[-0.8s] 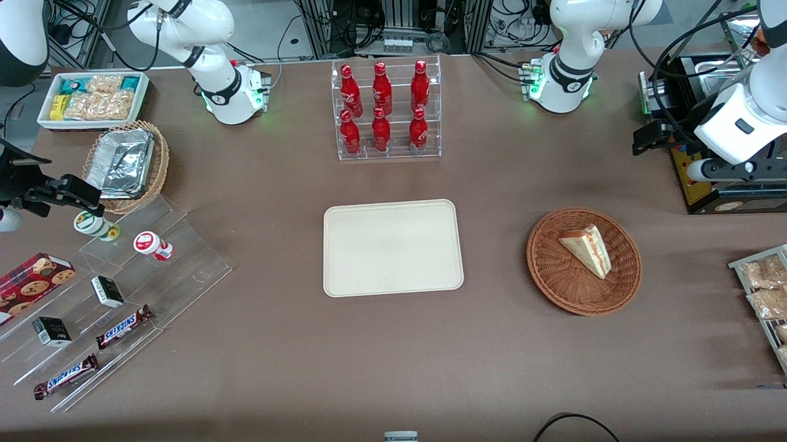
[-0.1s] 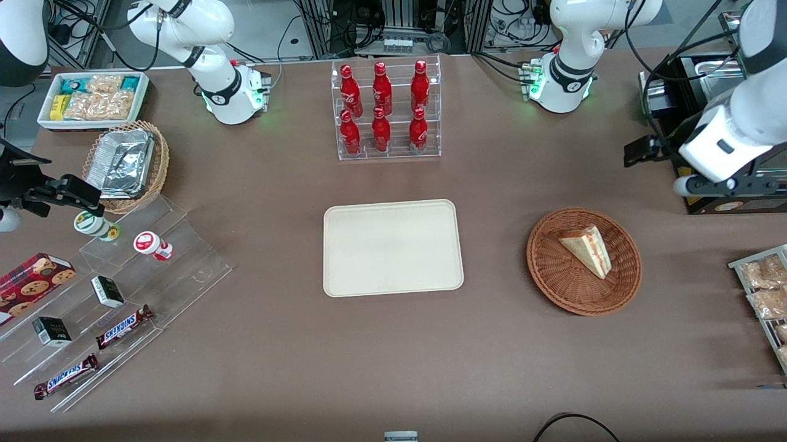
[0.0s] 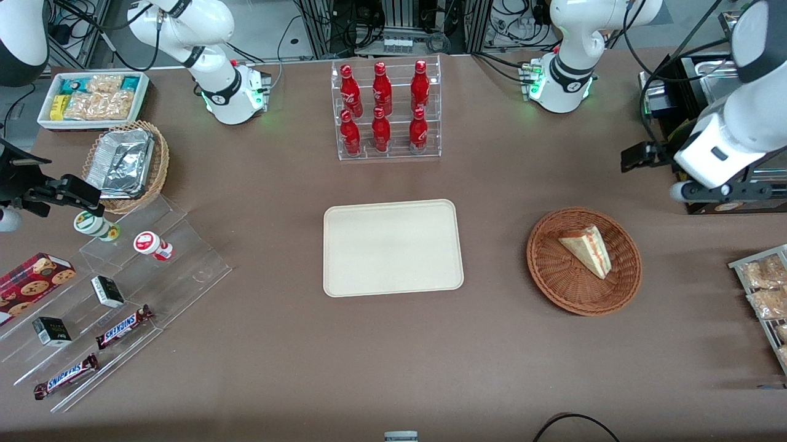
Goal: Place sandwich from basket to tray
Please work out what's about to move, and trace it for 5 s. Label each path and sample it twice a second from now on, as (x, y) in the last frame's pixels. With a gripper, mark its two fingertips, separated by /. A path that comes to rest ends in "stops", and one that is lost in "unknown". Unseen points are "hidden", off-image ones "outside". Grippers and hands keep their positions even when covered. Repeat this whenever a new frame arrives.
triangular sandwich: (588, 249) (588, 249) (588, 249) (588, 249) (588, 249) (588, 249) (588, 249) (588, 249) (590, 247) (563, 243) (509, 244)
gripper: (625, 167)/(671, 167) (605, 200)/(647, 199) (595, 221)/(633, 219) (590, 236)/(623, 227) (587, 245)/(612, 225) (583, 247)/(607, 227) (577, 246)/(600, 227) (578, 245)/(593, 232) (585, 237)/(591, 232) (564, 231)/(569, 229) (510, 225)/(515, 224)

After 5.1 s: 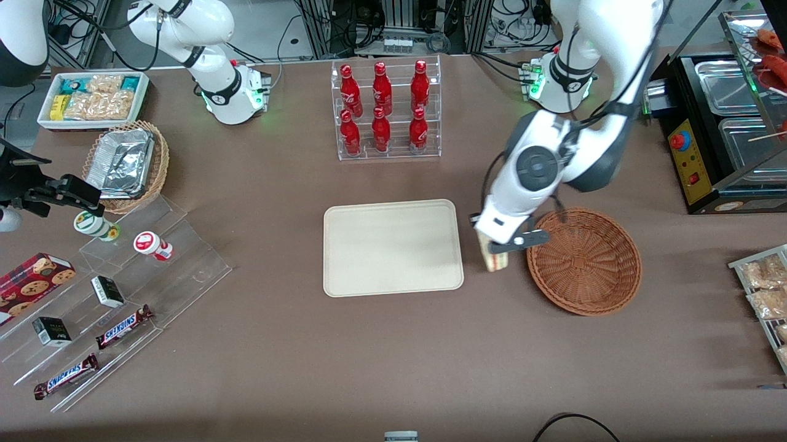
triangular sandwich: (492, 244) (445, 244) (410, 244) (398, 245) stops
gripper: (491, 225)/(496, 224) (433, 230)/(439, 229) (401, 227)/(406, 226) (394, 230)/(400, 230) (393, 232)/(402, 230) (381, 234)/(412, 227) (389, 227)/(424, 219) (419, 229)/(456, 222) (460, 230)/(500, 225) (509, 237)/(552, 231) (566, 219)/(610, 215)

